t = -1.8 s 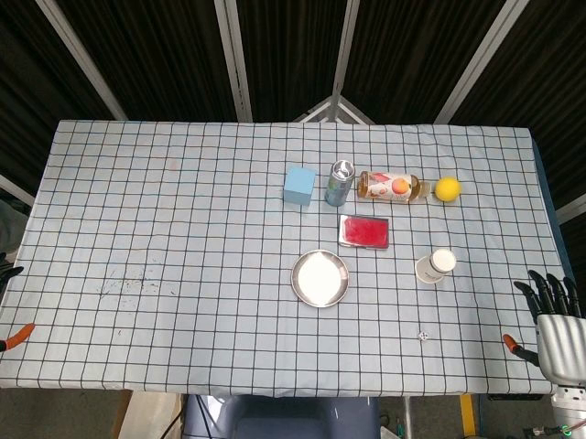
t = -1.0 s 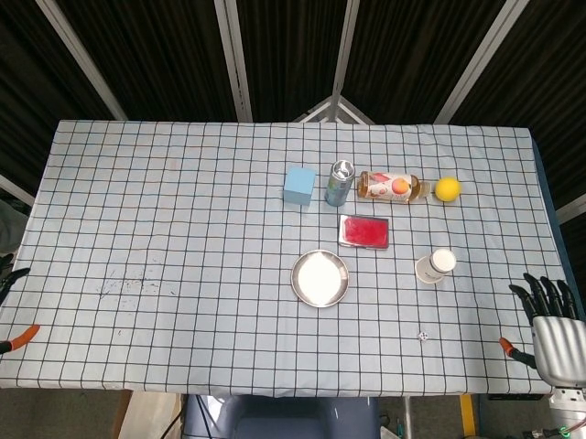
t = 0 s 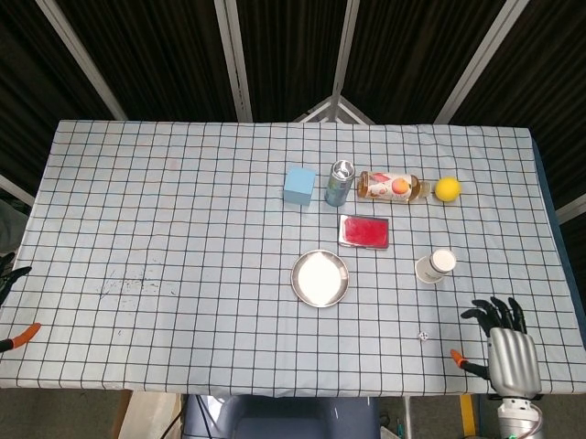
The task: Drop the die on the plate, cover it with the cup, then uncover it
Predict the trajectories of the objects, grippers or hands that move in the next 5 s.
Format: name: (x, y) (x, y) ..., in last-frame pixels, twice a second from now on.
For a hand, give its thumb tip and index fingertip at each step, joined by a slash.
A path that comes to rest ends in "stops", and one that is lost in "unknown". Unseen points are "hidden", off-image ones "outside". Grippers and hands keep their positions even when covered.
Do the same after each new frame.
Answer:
small white die: (423, 336) (423, 336) (423, 336) (423, 336) (423, 336) (423, 336) (424, 335) (423, 333) (426, 322) (412, 296) (352, 281)
left robot hand: (39, 325)/(30, 268) (44, 323)/(37, 266) (46, 322)/(40, 266) (48, 322)/(42, 266) (50, 322)/(45, 266) (52, 322)/(47, 266) (53, 322)/(48, 266) (53, 322)/(49, 266) (53, 322)/(49, 266) (52, 322)/(47, 266) (49, 321)/(43, 265)
right robot hand: (451, 351)/(461, 316) (427, 367)/(433, 334) (420, 355)/(424, 327) (422, 346)/(427, 321) (419, 343)/(423, 325) (419, 341)/(423, 327) (422, 339)/(426, 329) (423, 338)/(427, 330) (426, 327)/(431, 319) (411, 301)/(416, 293) (352, 285)/(355, 276)

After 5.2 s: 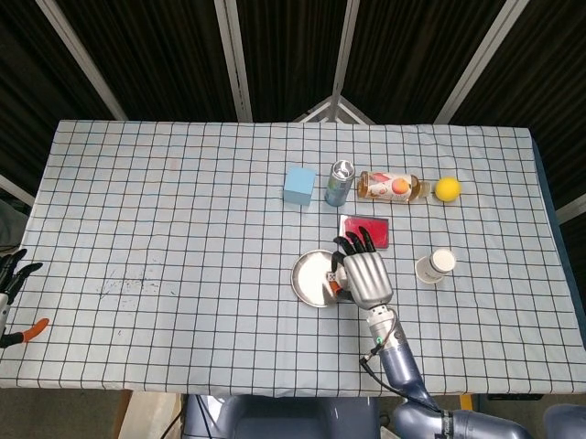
small white die: (331, 276) (317, 278) stops
right robot hand: (331, 281)/(333, 272) (316, 283)/(319, 273) (318, 284)/(318, 274) (323, 286)/(317, 248) (357, 250)/(360, 204) (398, 263)/(402, 218) (425, 269)/(428, 226) (438, 276)/(440, 237) (439, 276)/(440, 241) (437, 277)/(439, 248) (436, 277)/(439, 250)

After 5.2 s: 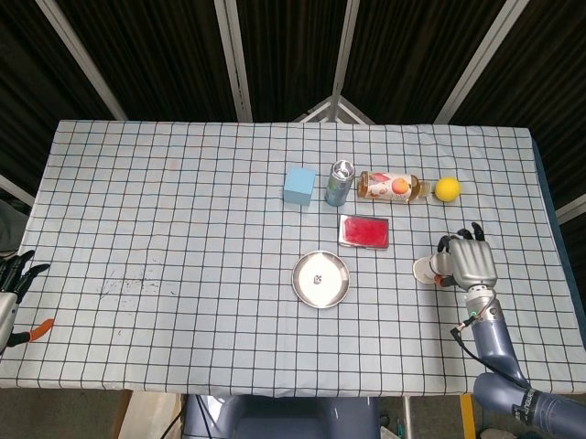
white paper cup: (433, 267) (421, 265) (376, 268) (330, 273) (316, 276) (307, 272) (309, 263) (318, 269) (315, 284) (304, 279) (312, 269)
right robot hand: (436, 277)/(439, 251) (426, 275)/(428, 248) (381, 279)/(380, 251) (336, 283)/(331, 254) (321, 286)/(315, 258) (312, 283)/(306, 256) (314, 273)/(309, 247) (324, 278)/(319, 252) (321, 295)/(313, 268) (309, 290)/(301, 263) (316, 280)/(310, 253)

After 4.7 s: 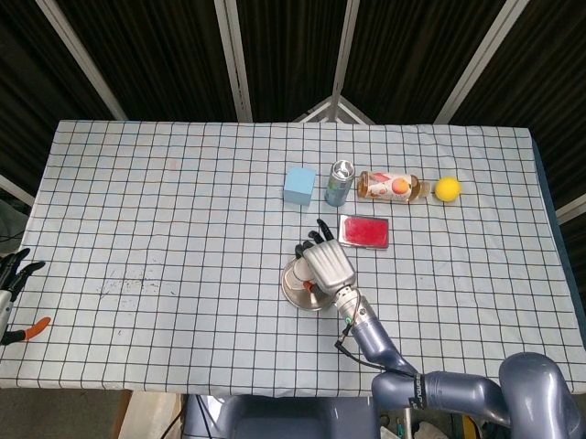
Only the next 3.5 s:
white paper cup: (301, 273) (319, 267) (325, 270) (335, 258) (372, 239) (411, 249) (418, 259) (420, 261)
round metal plate: (309, 283) (314, 267) (317, 261) stops
right robot hand: (305, 284)/(299, 257) (323, 278)/(318, 251) (329, 282)/(323, 256) (338, 271)/(332, 244) (374, 252)/(372, 224) (413, 260)/(413, 233) (421, 268)/(422, 241) (425, 269)/(425, 215)

